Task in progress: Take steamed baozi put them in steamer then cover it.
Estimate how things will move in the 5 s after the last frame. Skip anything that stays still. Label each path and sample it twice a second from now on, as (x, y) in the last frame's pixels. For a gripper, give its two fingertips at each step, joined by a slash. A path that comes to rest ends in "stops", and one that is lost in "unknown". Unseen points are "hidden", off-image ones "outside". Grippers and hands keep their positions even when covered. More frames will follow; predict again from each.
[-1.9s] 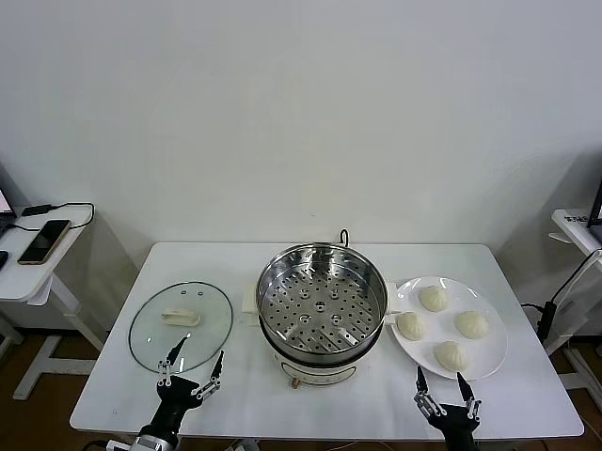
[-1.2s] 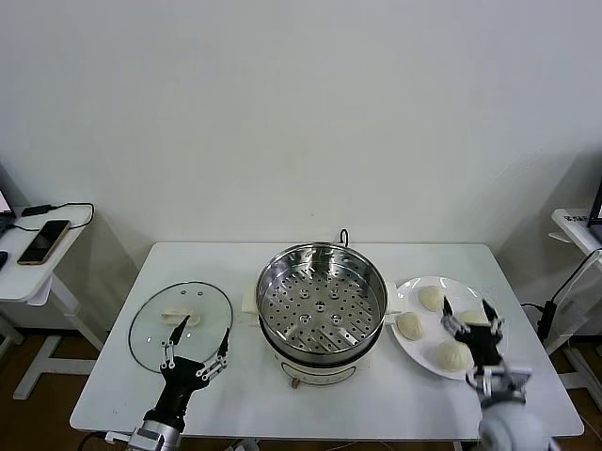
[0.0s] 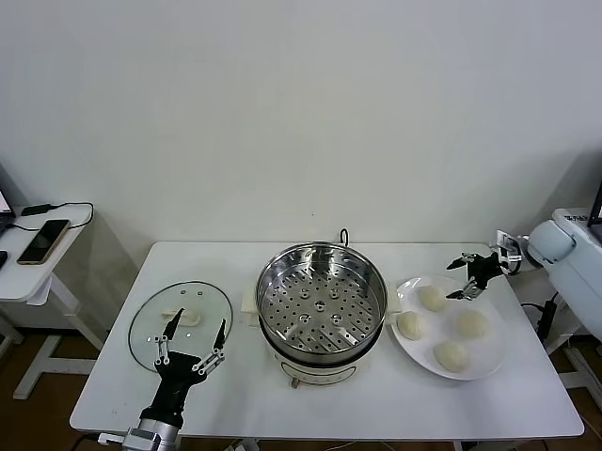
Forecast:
white steamed bun: (433, 298) (433, 297) (433, 296) (412, 278) (373, 245) (333, 254) (322, 267) (317, 274) stops
robot's left gripper: (180, 308)/(224, 319) (177, 309)/(221, 319) (176, 310)/(220, 319) (175, 307)/(219, 316) (175, 303)/(220, 312) (171, 301)/(217, 310) stops
robot's right gripper: (453, 273)/(455, 302) (442, 281)/(449, 309) (438, 284)/(446, 307) (424, 258)/(438, 280) (358, 225)/(384, 242) (317, 252)/(348, 262) (309, 268)/(338, 274) (307, 265)/(341, 275) (379, 231)/(405, 259) (426, 274)/(442, 306) (422, 302)/(434, 333)

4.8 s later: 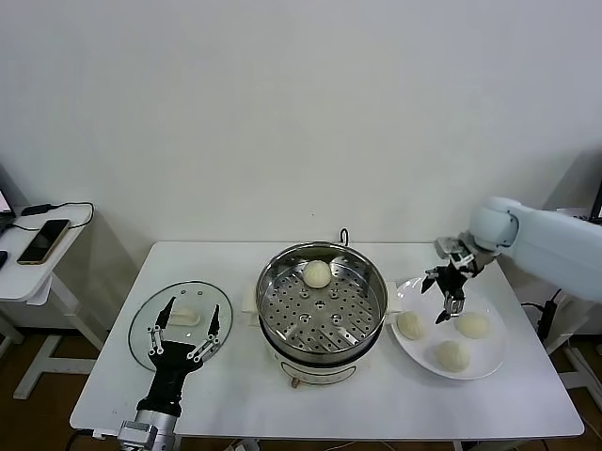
white steamed bun: (411, 325) (410, 325) (413, 319) (420, 302) (390, 272) (341, 274) (302, 291) (289, 299) (287, 303) stops
robot's left gripper: (172, 297)/(217, 305) (168, 297)/(214, 305) (167, 297)/(213, 305) (171, 292)/(217, 299) (178, 291)/(224, 299) stops
robot's right gripper: (425, 296)/(438, 327) (414, 308)/(425, 338) (411, 312)/(420, 338) (421, 290)/(433, 314) (390, 246)/(406, 270) (329, 266)/(343, 291) (295, 280)/(307, 304) (288, 289)/(299, 313) (287, 286)/(303, 317) (361, 256)/(380, 288) (441, 288)/(460, 322)

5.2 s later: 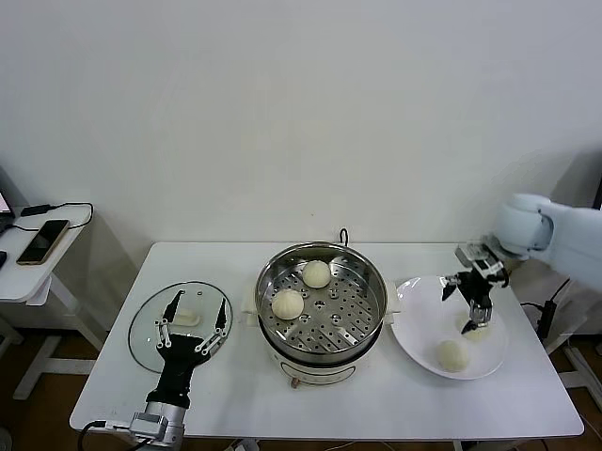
white steamed bun: (451, 355) (451, 355) (451, 355) (447, 340) (409, 279) (351, 279) (333, 314) (326, 329) stops
robot's right gripper: (449, 305)/(467, 338) (450, 332)/(468, 365) (448, 340)/(464, 370) (447, 328)/(462, 354) (398, 255)/(421, 278) (332, 280)/(364, 291) (317, 319)/(350, 317) (313, 335)/(345, 329) (305, 333)/(344, 326) (328, 270)/(368, 283) (431, 244)/(454, 275)

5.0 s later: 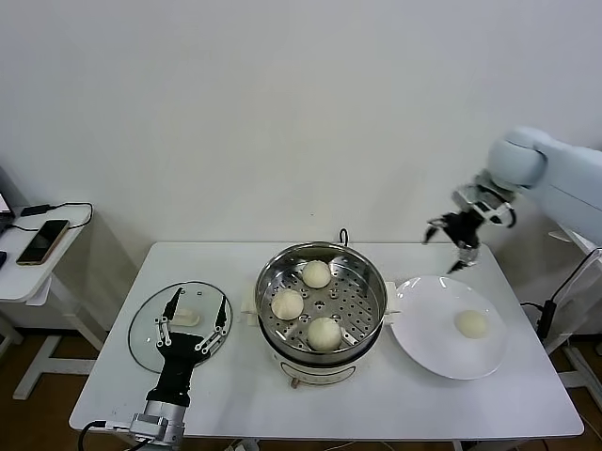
white steamed bun: (471, 324) (471, 324) (471, 324) (471, 324) (469, 315) (443, 281) (385, 265) (365, 278) (350, 288) (350, 292) (352, 293)
robot's right gripper: (431, 244)/(454, 275) (476, 281)/(490, 313) (476, 299)/(487, 330) (472, 307)/(482, 338) (474, 307)/(482, 331) (444, 265)/(455, 288) (383, 254)/(397, 278) (362, 270)/(375, 293) (348, 276)/(360, 298) (348, 279)/(363, 306) (335, 260)/(351, 292)

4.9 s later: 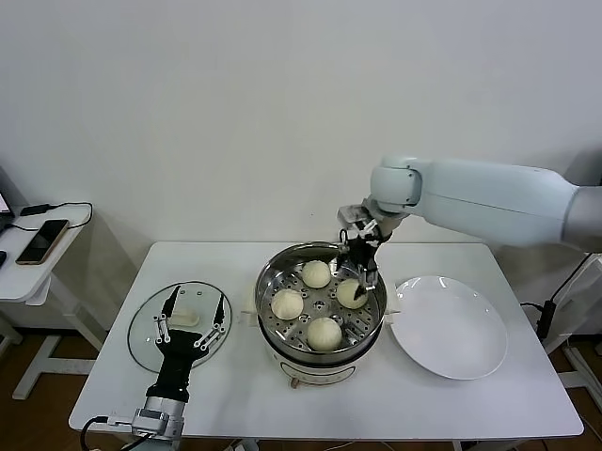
glass lid with cream handle: (181, 327) (181, 327) (181, 327) (181, 327) (181, 327) (181, 327) (181, 327) (177, 327) (172, 308) (204, 277) (275, 277)
robot's left gripper: (177, 286)/(222, 295) (174, 279)/(219, 289) (173, 260)/(215, 274) (172, 270)/(197, 289) (165, 301)/(179, 322) (170, 294)/(181, 315) (175, 285)/(185, 306) (175, 292)/(179, 301) (163, 284)/(164, 287) (173, 228)/(176, 232) (258, 231)/(261, 236)
robot's right gripper: (342, 270)/(359, 300) (327, 177)/(320, 215) (427, 164)/(390, 183) (486, 250)/(445, 251) (490, 294)/(450, 291) (496, 312)/(454, 308) (497, 317)/(456, 312) (497, 316)/(455, 311) (494, 312)/(452, 307) (494, 307)/(452, 303) (494, 307)/(452, 303)

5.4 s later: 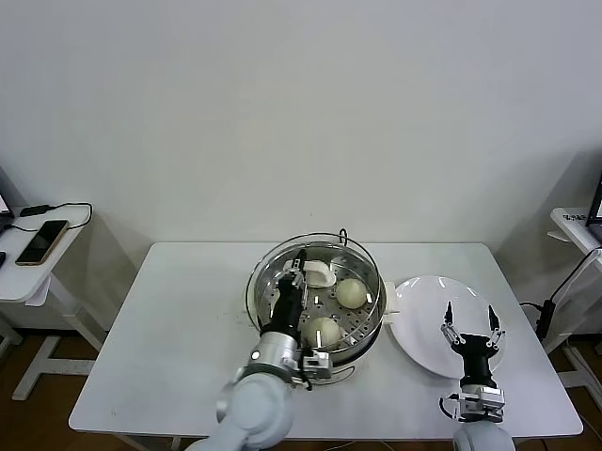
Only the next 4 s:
robot's left gripper: (300, 247)/(302, 251) (318, 253)/(318, 257) (320, 255)/(320, 259) (318, 257)/(318, 261) (314, 250)/(315, 267) (306, 257)/(313, 287) (250, 239)/(277, 267) (197, 250)/(235, 263) (172, 268)/(211, 275)
robot's right gripper: (493, 306)/(452, 302) (493, 309)/(452, 305) (493, 310)/(452, 306) (494, 310)/(453, 306) (496, 311)/(454, 306) (496, 306)/(455, 301) (489, 313)/(449, 308) (478, 323)/(441, 317) (473, 329)/(436, 324)

